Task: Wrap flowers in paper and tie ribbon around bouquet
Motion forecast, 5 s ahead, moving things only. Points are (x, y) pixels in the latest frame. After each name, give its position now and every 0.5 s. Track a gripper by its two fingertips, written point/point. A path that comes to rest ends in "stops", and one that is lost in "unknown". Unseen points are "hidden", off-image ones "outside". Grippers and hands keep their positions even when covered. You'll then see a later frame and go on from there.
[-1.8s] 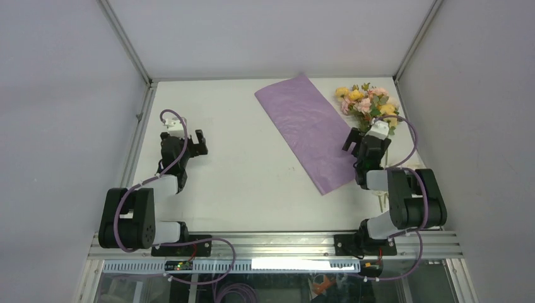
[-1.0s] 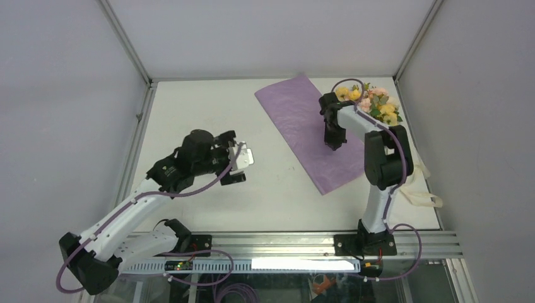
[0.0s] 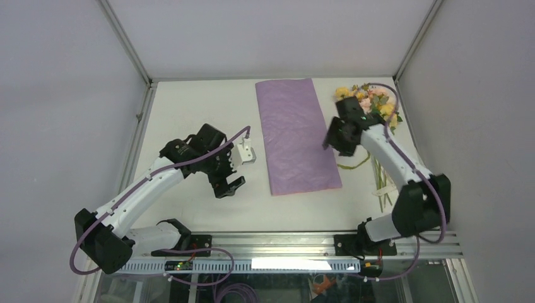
purple and pink wrapping paper: (297, 137) (297, 137) (295, 135) (294, 132) (293, 131) (293, 131) (293, 131) (293, 130) (292, 138) (281, 150) (253, 162)
robot's left gripper: (227, 170)/(234, 194) (234, 166)/(243, 189) (235, 164)/(244, 187) (235, 164)/(244, 187) (235, 164)/(244, 187) (235, 163)/(244, 187) (235, 163)/(243, 186) (235, 163)/(243, 186) (232, 161)/(242, 183) (186, 134)/(207, 131) (191, 138)/(209, 133)
robot's right gripper: (324, 149)/(337, 154) (333, 182)/(336, 191) (333, 180)/(334, 189) (331, 175)/(332, 183) (330, 171)/(332, 179) (328, 173)/(330, 183) (327, 170)/(328, 179) (326, 167)/(328, 175) (327, 165)/(327, 165) (235, 154)/(235, 154) (209, 183)/(209, 183)

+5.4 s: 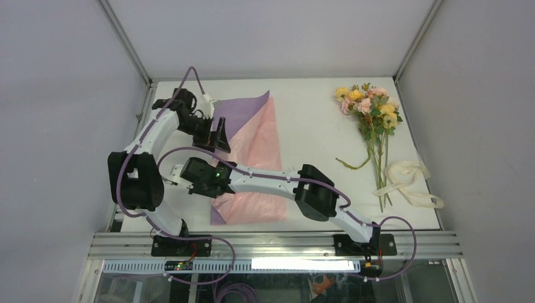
purple and pink wrapping paper: (246, 161) (243, 156) (240, 152) (237, 149) (233, 149) (230, 149) (236, 146) (257, 142) (265, 146) stops
robot's left gripper: (214, 150)/(230, 151) (225, 155)/(231, 156) (218, 142)/(218, 142) (208, 141)/(208, 141) (207, 143)/(208, 143) (207, 142)/(207, 142) (198, 131)/(199, 131) (195, 122)/(195, 122) (189, 121)/(207, 129) (169, 101)/(195, 111) (176, 131)/(199, 141)
robot's right gripper: (211, 187)/(211, 187) (213, 186)/(213, 186) (219, 180)/(228, 161) (285, 138)/(301, 142) (263, 140)/(276, 146) (252, 147)/(254, 148) (284, 144)/(284, 144) (319, 170)/(319, 170) (329, 162)/(341, 169) (373, 145)/(380, 148) (370, 137)/(376, 139)

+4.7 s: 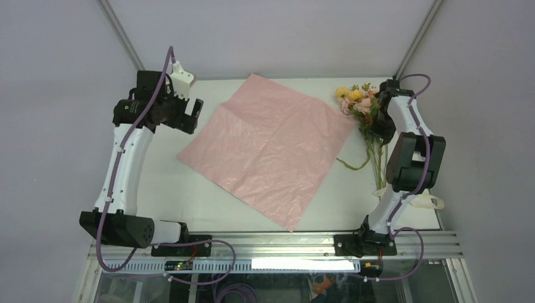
peach rose stem with leaves: (377, 134) (377, 134) (376, 132) (357, 80) (281, 74) (250, 79) (262, 108) (259, 126) stops
yellow flower stem: (374, 127) (374, 127) (380, 126) (383, 126) stops
robot's left gripper: (170, 115)/(196, 125) (177, 131)/(200, 141) (177, 131)/(200, 141) (182, 129)/(204, 138) (237, 111)/(252, 118) (246, 108)/(246, 108) (264, 125)/(265, 124) (252, 132)/(272, 124) (226, 112)/(250, 118) (204, 132)/(227, 138) (206, 133)/(229, 139)
robot's right gripper: (374, 143)/(381, 145) (372, 138)/(377, 139) (380, 138)/(380, 138) (405, 86)/(405, 86) (264, 77)/(264, 77) (243, 81)/(243, 81) (307, 85)/(325, 91) (364, 118)/(379, 123) (371, 133)/(380, 134) (374, 133)/(381, 134) (367, 124)/(373, 124)

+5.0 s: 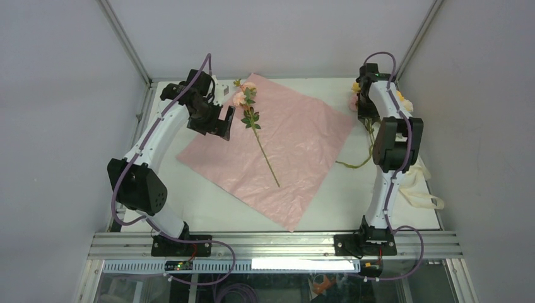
cream rose with twisted stem: (366, 134) (366, 134) (366, 134) (376, 114) (359, 72) (303, 79) (262, 120) (270, 129) (271, 128) (274, 131) (274, 131)
robot's left gripper: (206, 133)/(229, 139) (207, 134)/(230, 140) (208, 135)/(230, 140) (209, 133)/(231, 138) (204, 130)/(227, 135) (182, 129)/(207, 132) (182, 131)/(206, 133) stops
robot's right gripper: (367, 124)/(373, 124) (372, 133)/(375, 132) (369, 137)/(372, 137) (377, 126)/(377, 126) (397, 58)/(397, 58) (273, 83)/(273, 83) (253, 112)/(253, 112) (277, 118)/(277, 118) (267, 112)/(267, 112) (288, 106)/(305, 105) (367, 130)/(384, 133)

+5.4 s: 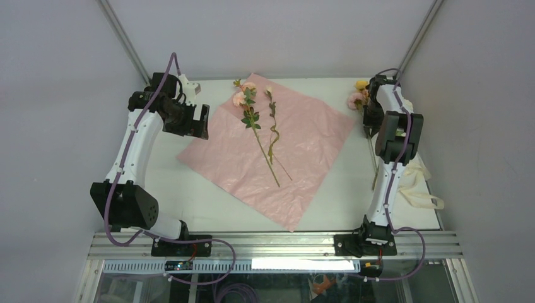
pink flower stem: (368, 131) (385, 78) (282, 69) (268, 122) (270, 124) (272, 124) stops
yellow flower stem: (385, 125) (391, 118) (391, 115) (391, 115) (391, 115) (391, 115) (391, 115) (367, 51) (257, 99) (253, 112) (253, 116)
robot's right gripper: (369, 137)/(371, 138) (382, 94)/(382, 94) (283, 79)/(283, 79) (260, 120)/(276, 118) (370, 117)/(385, 126) (376, 135)/(388, 142) (387, 132)/(387, 132) (381, 57)/(381, 57) (263, 119)/(263, 119) (294, 112)/(316, 113) (393, 131)/(413, 142)

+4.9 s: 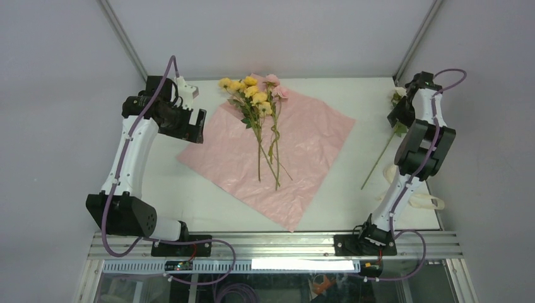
white flower stem: (393, 131) (392, 126) (371, 112) (287, 107) (255, 108) (253, 113) stops
robot's left gripper: (178, 135)/(202, 141) (179, 138)/(203, 144) (179, 137)/(203, 143) (179, 137)/(203, 142) (180, 137)/(203, 143) (193, 150)/(212, 161) (232, 192)/(226, 218) (258, 201)/(248, 225) (269, 193)/(260, 217) (269, 192)/(261, 216) (271, 199)/(271, 200)
robot's right gripper: (394, 127)/(414, 139) (395, 132)/(396, 133) (386, 85)/(386, 85) (263, 81)/(263, 81) (254, 99)/(272, 98) (293, 145)/(307, 130) (303, 169)/(317, 170) (309, 189)/(322, 198) (295, 193)/(304, 202) (293, 197)/(294, 198) (292, 193)/(294, 195)

